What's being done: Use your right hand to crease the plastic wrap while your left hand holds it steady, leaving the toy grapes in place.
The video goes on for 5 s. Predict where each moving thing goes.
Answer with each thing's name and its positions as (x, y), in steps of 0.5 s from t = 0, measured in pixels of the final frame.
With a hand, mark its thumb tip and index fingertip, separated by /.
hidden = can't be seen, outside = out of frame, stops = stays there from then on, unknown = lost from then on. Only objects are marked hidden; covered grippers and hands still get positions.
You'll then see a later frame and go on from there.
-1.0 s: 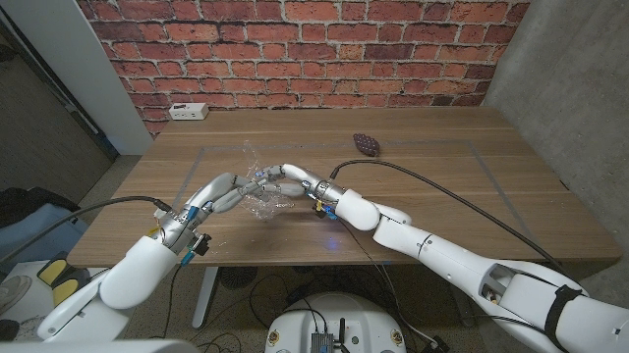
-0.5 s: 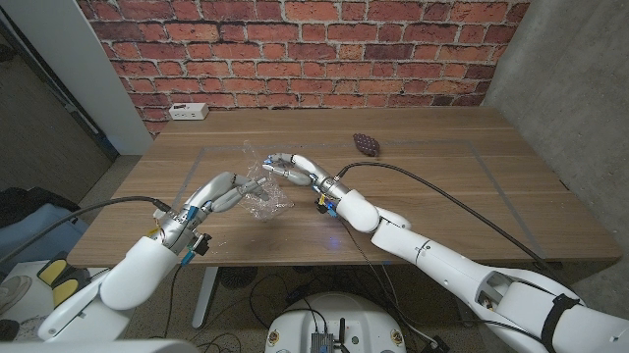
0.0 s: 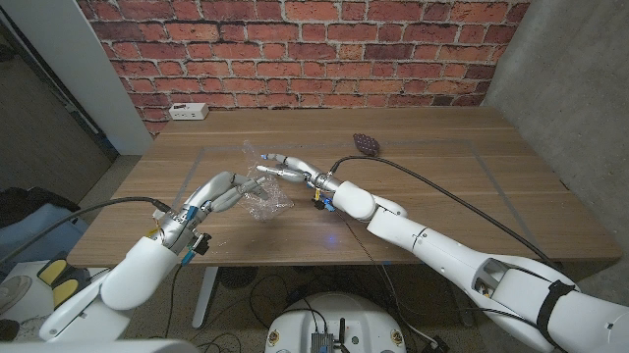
clear plastic wrap: (263, 191) (263, 192) (262, 193) (261, 195) (261, 202) stops
left robot hand: (265, 178)/(258, 186) (265, 177)/(258, 184) (265, 176)/(258, 182) (266, 175)/(258, 180) (266, 173)/(258, 179) (266, 173)/(258, 179) (266, 174)/(260, 179) (267, 175)/(265, 177) (270, 176)/(273, 173) (270, 176)/(275, 171) (265, 176)/(272, 165)
right robot hand: (258, 168)/(261, 156) (253, 172)/(253, 161) (249, 177)/(245, 166) (246, 183)/(239, 176) (246, 195)/(237, 201) (247, 198)/(238, 205) (247, 196)/(237, 199) (248, 191)/(235, 186) (250, 182)/(238, 169) (255, 172)/(247, 155) (258, 157)/(258, 145)

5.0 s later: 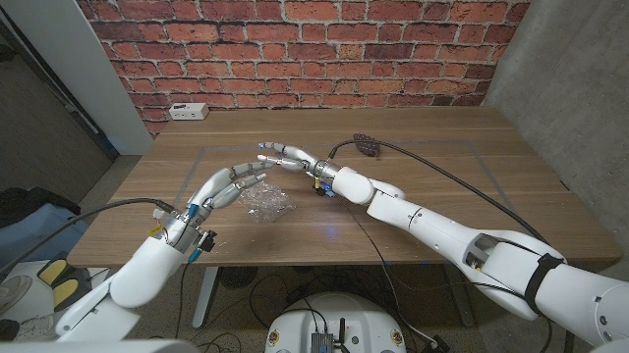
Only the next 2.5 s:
left robot hand: (265, 176)/(272, 165) (264, 173)/(269, 161) (262, 169)/(268, 158) (259, 164)/(266, 154) (256, 155)/(264, 147) (255, 149)/(262, 142)
right robot hand: (258, 157)/(258, 145) (272, 149)/(270, 138) (290, 141)/(283, 133) (306, 134)/(297, 129) (320, 130)/(312, 125) (328, 128)/(321, 123)

